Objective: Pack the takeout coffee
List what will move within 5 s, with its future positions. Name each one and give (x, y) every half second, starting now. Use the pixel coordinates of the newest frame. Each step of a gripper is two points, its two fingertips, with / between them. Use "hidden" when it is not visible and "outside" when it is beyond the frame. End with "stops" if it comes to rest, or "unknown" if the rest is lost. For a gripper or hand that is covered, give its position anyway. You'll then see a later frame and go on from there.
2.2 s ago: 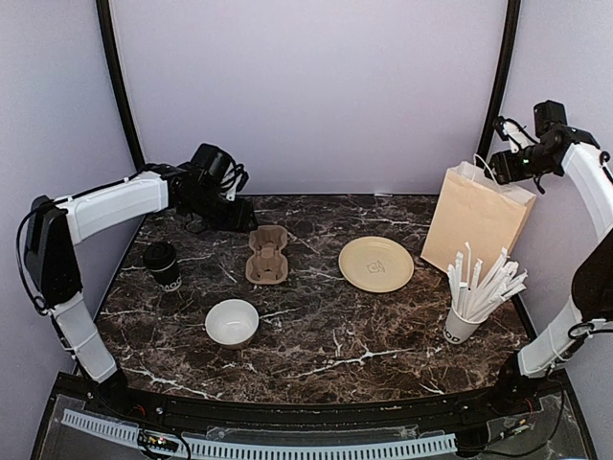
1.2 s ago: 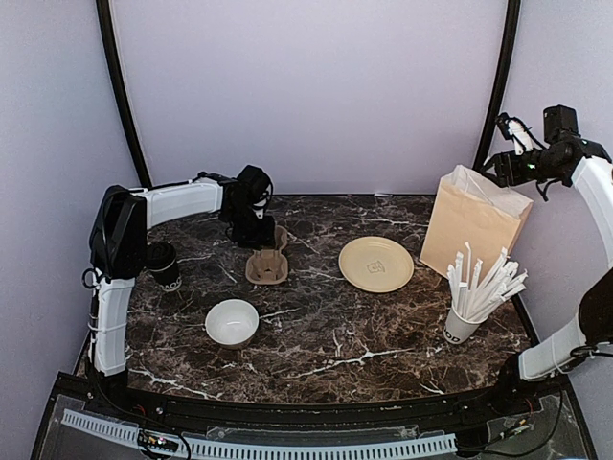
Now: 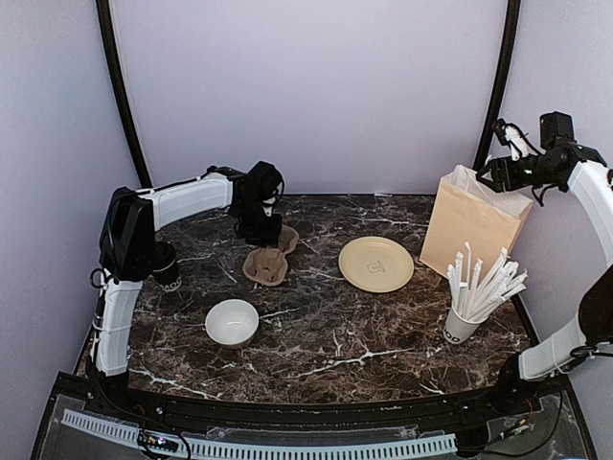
robot's left gripper: (265, 246)/(277, 247) (269, 241)/(286, 243) (235, 258)/(251, 262) (237, 265)/(249, 266) (241, 253)/(253, 253) (241, 256)/(251, 253) (246, 264)/(254, 261) (249, 266)/(257, 263) (254, 267)/(257, 265) (257, 268)/(261, 265) (258, 270)/(263, 267)
robot's right gripper: (478, 177)/(496, 173) (477, 176)/(494, 173) (475, 178)/(492, 175) (474, 181)/(491, 179) (473, 184)/(490, 182) stops

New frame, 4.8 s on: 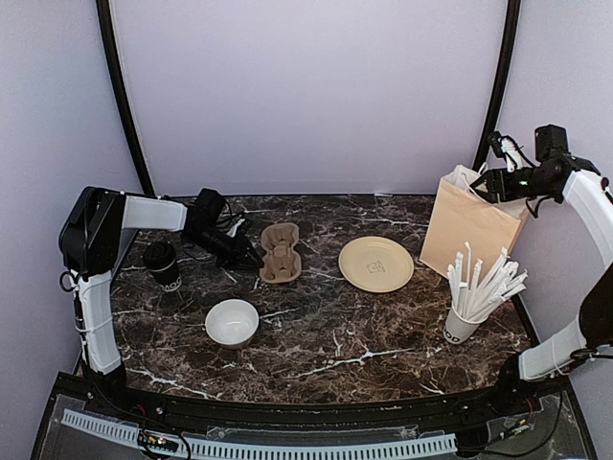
brown cardboard cup carrier: (281, 253) (284, 253) (285, 253) (286, 253) (288, 253) (290, 252) (295, 248) (310, 299) (325, 353) (328, 364) (328, 364)
robot's left gripper: (259, 269)/(263, 266) (256, 271)/(263, 267) (257, 277)/(265, 272) (262, 270)/(268, 264) (270, 270)/(273, 266) (274, 270)/(276, 269) (276, 263)/(276, 263) (296, 346)/(296, 346) (289, 361)/(296, 364) (287, 320)/(295, 328) (291, 298)/(300, 308)
robot's right gripper: (472, 188)/(488, 186) (471, 189)/(488, 187) (471, 189)/(488, 186) (471, 189)/(488, 187) (471, 190)/(487, 188) (471, 190)/(487, 188) (471, 190)/(488, 188) (472, 183)/(489, 180) (492, 161)/(513, 155) (494, 178)/(516, 168) (494, 187)/(514, 174)

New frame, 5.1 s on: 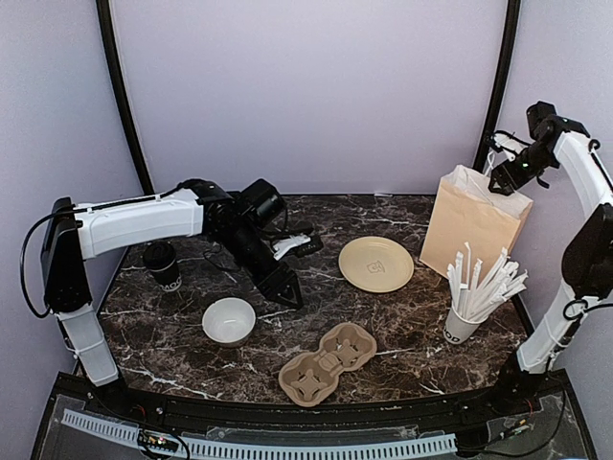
brown cardboard cup carrier: (328, 364) (328, 364) (328, 364) (328, 364) (328, 364) (328, 364) (328, 364) (327, 364) (318, 352) (275, 275) (248, 197)
brown paper bag with white handles: (474, 227) (473, 224) (461, 187) (450, 176) (439, 177) (437, 178) (437, 177) (435, 179) (422, 183) (387, 211) (358, 251)
robot's left gripper: (292, 298)/(301, 307) (292, 293)/(300, 302) (293, 289)/(304, 302) (317, 341)/(331, 357) (323, 352)/(337, 366) (322, 354)/(336, 368) (322, 352)/(336, 366) (324, 353)/(337, 366) (321, 353)/(332, 363) (272, 253)/(285, 259) (223, 164)/(237, 169)
robot's right gripper: (491, 189)/(509, 177) (493, 185)/(493, 185) (486, 151)/(486, 151) (466, 137)/(466, 137) (464, 139)/(464, 138) (462, 137)/(463, 137) (462, 139)/(462, 139) (459, 141)/(459, 141) (453, 143)/(453, 143) (405, 164)/(405, 163) (354, 224)/(354, 223)

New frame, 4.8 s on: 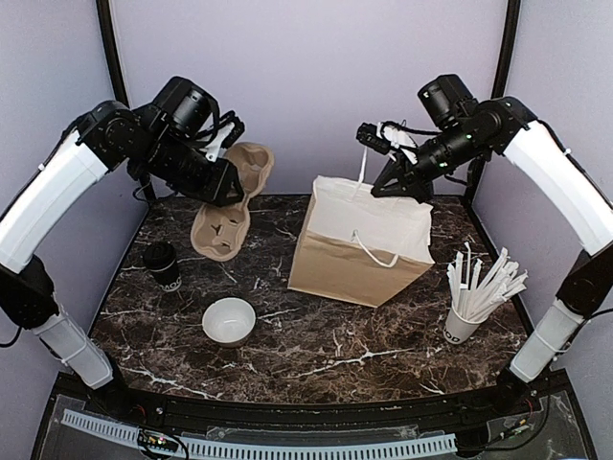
brown cardboard cup carrier: (233, 200) (266, 194) (298, 187) (331, 200) (350, 230) (340, 254) (335, 269) (332, 276) (316, 299) (316, 307) (318, 318)
brown paper bag with white handles: (362, 241) (353, 264) (344, 287) (340, 298) (340, 298) (340, 298) (335, 297) (328, 299) (317, 320) stops
robot's left gripper: (228, 194)/(243, 198) (231, 149)/(243, 155) (268, 157)/(273, 166) (341, 200)/(343, 212) (350, 223)/(351, 235) (340, 253)/(341, 265) (328, 272)/(330, 283) (324, 283)/(328, 295) (309, 302)/(313, 316) (311, 312)/(315, 326) (314, 323)/(317, 336)
robot's right gripper: (373, 193)/(373, 193) (347, 246)/(347, 246) (359, 230)/(354, 203) (421, 204)/(417, 176) (417, 208)/(413, 182) (415, 213)/(411, 187) (413, 219)/(409, 194) (414, 228)/(409, 203) (413, 227)/(408, 202) (412, 227)/(407, 202) (409, 230)/(403, 206)

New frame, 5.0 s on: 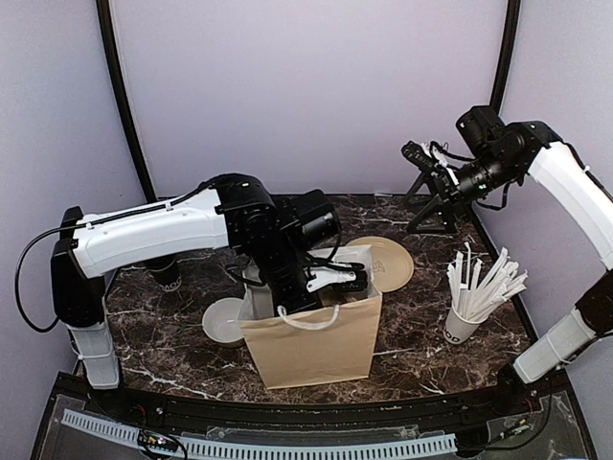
brown cardboard cup carrier: (318, 318) (319, 318) (322, 313) (321, 305) (311, 246) (298, 274) (299, 275) (299, 275) (320, 277) (331, 279) (332, 281)
brown paper bag with white handles: (312, 319) (317, 320) (321, 315) (322, 307) (316, 244) (302, 263) (300, 262) (299, 262) (318, 275) (328, 283) (328, 285)
robot's left gripper: (313, 324)/(316, 336) (309, 333)/(311, 345) (307, 345)/(312, 361) (317, 282)/(329, 323) (327, 217)/(344, 262) (330, 214)/(349, 246) (340, 216)/(359, 239) (337, 213)/(355, 231) (344, 194)/(362, 198) (325, 137)/(325, 127) (236, 198)/(268, 197)
robot's right gripper: (409, 230)/(403, 206) (404, 234)/(397, 211) (402, 236)/(396, 212) (402, 237)/(396, 213) (402, 237)/(395, 213) (401, 225)/(395, 198) (397, 258)/(381, 223) (373, 255)/(370, 234) (372, 220)/(372, 219) (376, 230)/(376, 230) (379, 232)/(378, 232)

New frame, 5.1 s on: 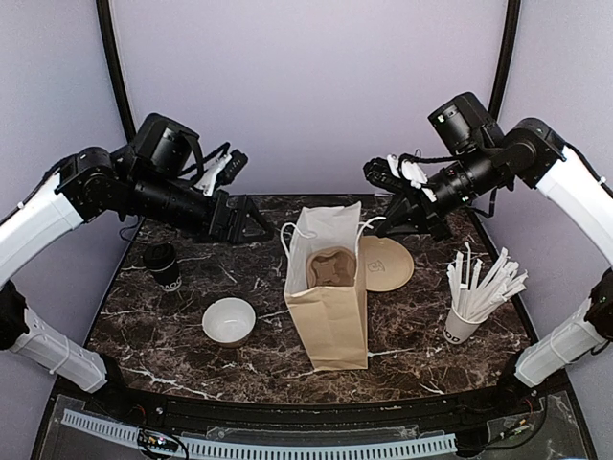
brown cardboard cup carrier: (332, 282) (332, 283) (329, 285) (327, 284) (325, 284) (324, 278) (325, 255) (325, 240) (324, 272) (322, 304) (321, 321)
brown paper bag with white handles: (329, 286) (329, 288) (327, 288) (324, 283) (321, 279) (319, 270) (322, 247) (323, 232) (320, 264) (318, 297) (316, 314)
robot's left gripper: (241, 236)/(273, 235) (276, 266)/(306, 263) (308, 244)/(318, 246) (305, 236)/(306, 236) (302, 226)/(303, 226) (304, 214)/(305, 214) (304, 161)/(305, 162) (302, 169)/(303, 169) (281, 177)/(308, 193) (235, 162)/(254, 189) (296, 225)/(301, 266)
robot's right gripper: (377, 233)/(377, 233) (376, 233)/(376, 232) (384, 230)/(376, 208) (391, 256)/(374, 216) (380, 270)/(369, 229) (349, 227)/(349, 226) (357, 178)/(357, 177) (351, 209)/(350, 209) (362, 267)/(348, 234) (373, 257)/(358, 222) (369, 336)/(331, 286)

